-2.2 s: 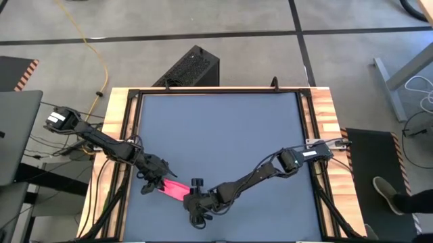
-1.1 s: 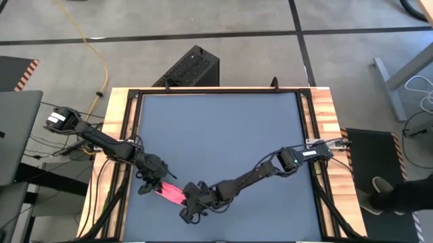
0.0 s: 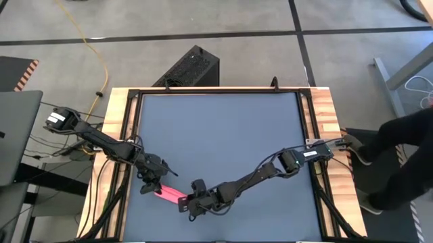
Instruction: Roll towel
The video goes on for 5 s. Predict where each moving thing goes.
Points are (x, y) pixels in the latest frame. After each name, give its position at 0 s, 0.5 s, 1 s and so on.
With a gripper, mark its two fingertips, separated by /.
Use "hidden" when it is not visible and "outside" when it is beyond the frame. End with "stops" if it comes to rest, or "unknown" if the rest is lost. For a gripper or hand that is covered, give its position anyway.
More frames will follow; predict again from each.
pink towel: (173, 195) (172, 194) (172, 194) (172, 195) (171, 195) (171, 195) (171, 196) (170, 196) (167, 186) (164, 173) (161, 161)
robot's left gripper: (159, 193)/(159, 194) (163, 187)/(162, 189) (162, 179)/(160, 184) (164, 181)/(160, 186) (174, 190)/(169, 197) (177, 193)/(172, 201) (180, 192)/(175, 200) (176, 193)/(173, 200) (169, 198)/(169, 198) (178, 176)/(178, 176) (164, 159)/(164, 159)
robot's right gripper: (188, 205)/(188, 204) (188, 204)/(188, 203) (188, 202)/(188, 202) (187, 199)/(187, 199) (187, 198)/(187, 198) (187, 199)/(187, 199) (187, 199)/(187, 199) (186, 201)/(187, 200) (186, 197)/(189, 196) (208, 185)/(212, 182) (224, 181)/(227, 178)

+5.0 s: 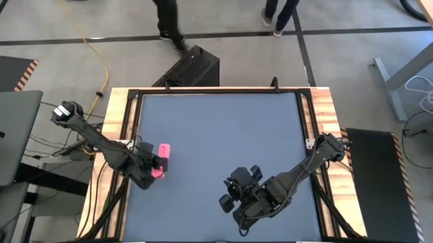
pink towel: (161, 161) (164, 175) stops
robot's left gripper: (164, 159)/(164, 159) (167, 174)/(167, 174) (164, 174)/(170, 175) (159, 167)/(166, 171) (183, 156)/(185, 162) (174, 122)/(174, 125) (157, 121)/(157, 121) (155, 122)/(155, 122) (157, 122)/(157, 122) (165, 130)/(165, 130) (170, 136)/(170, 136)
robot's right gripper: (224, 181)/(227, 178) (224, 182)/(227, 178) (222, 179)/(225, 176) (222, 179)/(225, 176) (212, 168)/(213, 165) (199, 141)/(199, 141) (214, 136)/(214, 135) (245, 143)/(245, 142) (263, 139)/(263, 139) (267, 140)/(267, 140) (267, 140)/(267, 139)

